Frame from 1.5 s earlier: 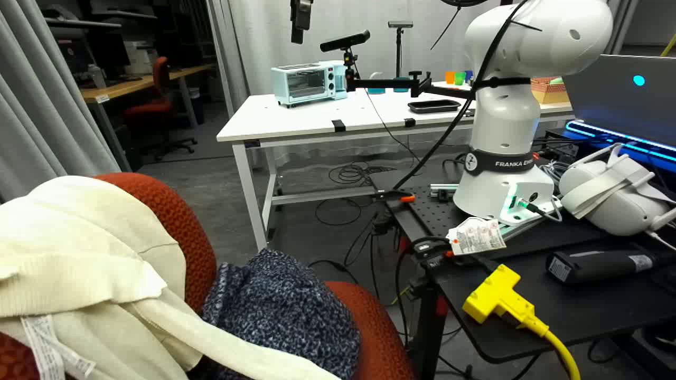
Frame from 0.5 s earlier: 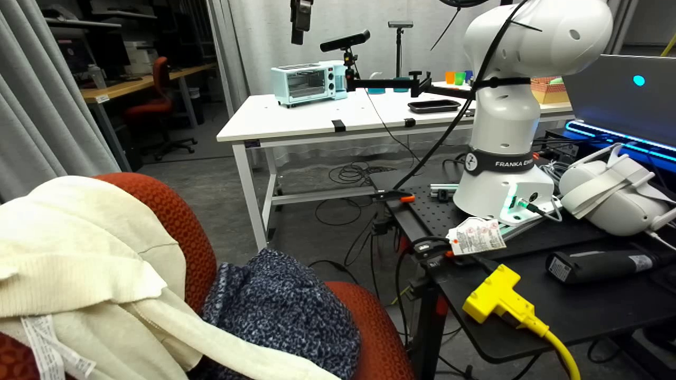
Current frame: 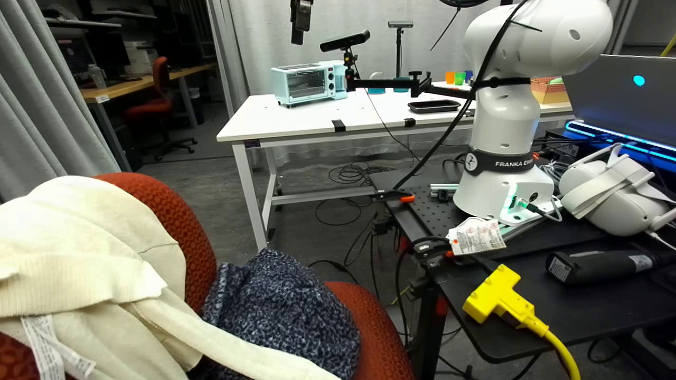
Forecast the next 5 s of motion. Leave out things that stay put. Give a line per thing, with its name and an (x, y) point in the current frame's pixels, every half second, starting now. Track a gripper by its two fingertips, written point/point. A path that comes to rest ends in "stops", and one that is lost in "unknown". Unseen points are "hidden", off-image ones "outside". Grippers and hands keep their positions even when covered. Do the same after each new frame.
gripper: (297, 43)/(303, 31) (297, 43)/(303, 31) (297, 43)/(303, 31) (297, 43)/(303, 31) (297, 43)/(303, 31) (298, 44)/(306, 38) (299, 45)/(307, 41) (299, 46)/(307, 42) (291, 57)/(304, 51) (274, 97)/(293, 97) (268, 97)/(284, 98)

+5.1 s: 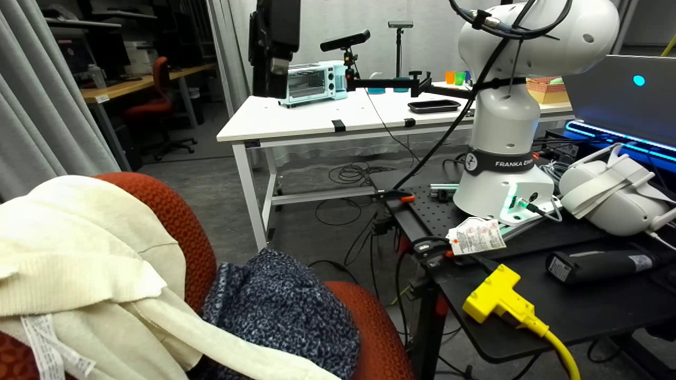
cream sweater: (93, 291) (93, 291) (93, 291) (93, 291) (93, 291) (93, 291) (94, 291) (96, 287) (92, 275) (84, 254) (91, 225)
gripper: (261, 96)/(276, 98) (178, 106)/(180, 118) (77, 147)/(67, 177) (72, 154)/(61, 186) (59, 147)/(39, 176) (24, 174)/outside (24, 205)/outside (13, 215)/outside outside outside outside

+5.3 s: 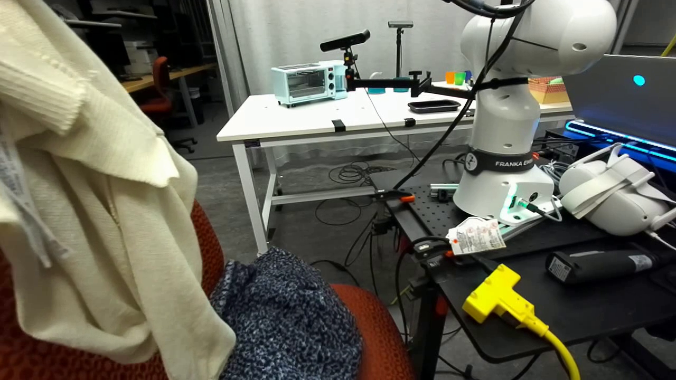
cream sweater: (95, 206) (135, 188) (185, 189) (239, 211) (275, 209) (272, 239) (261, 280) (269, 303) (277, 326) (281, 338) (281, 338)
gripper: outside (107, 28)/(104, 25) (184, 39)/(184, 36) (243, 43)/(244, 39) (260, 42)/(263, 39) (223, 137)/(224, 138) (223, 175)/(224, 178) (190, 155)/(188, 163) (171, 142)/(162, 152) (172, 143)/(162, 153) (200, 164)/(188, 179)

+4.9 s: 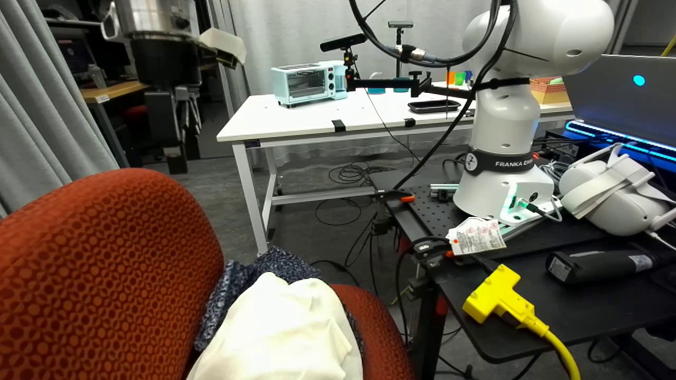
cream sweater: (281, 338) (281, 338) (281, 338) (281, 337) (281, 337) (280, 335) (280, 333) (280, 332) (298, 334) (351, 347) (366, 352)
dark blue knitted sweater: (281, 321) (281, 321) (281, 321) (280, 321) (278, 321) (273, 321) (264, 320) (237, 309) (198, 286) (173, 265) (151, 253)
red patterned office chair: (175, 299) (175, 299) (175, 299) (174, 299) (171, 300) (167, 302) (163, 304) (158, 306) (155, 308) (149, 312) (142, 315)
gripper: (194, 159)/(182, 173) (226, 197)/(210, 218) (241, 226)/(219, 249) (243, 247)/(217, 268) (245, 266)/(221, 288) (237, 280)/(227, 289) (215, 277)/(214, 278) (166, 249)/(164, 250) (101, 184)/(99, 184) (9, 86)/(7, 86) outside

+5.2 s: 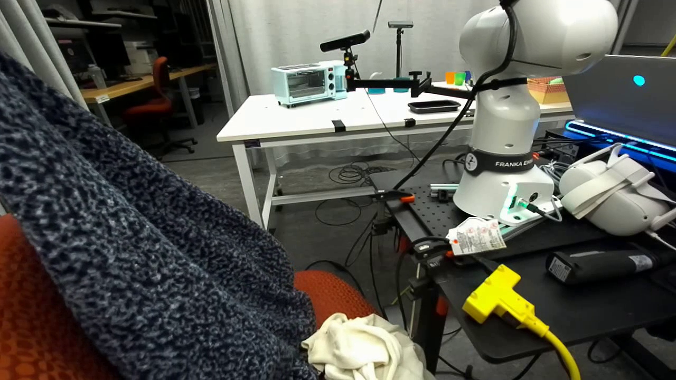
dark blue knitted sweater: (143, 249) (126, 256) (117, 257) (115, 264) (121, 286) (124, 295) stops

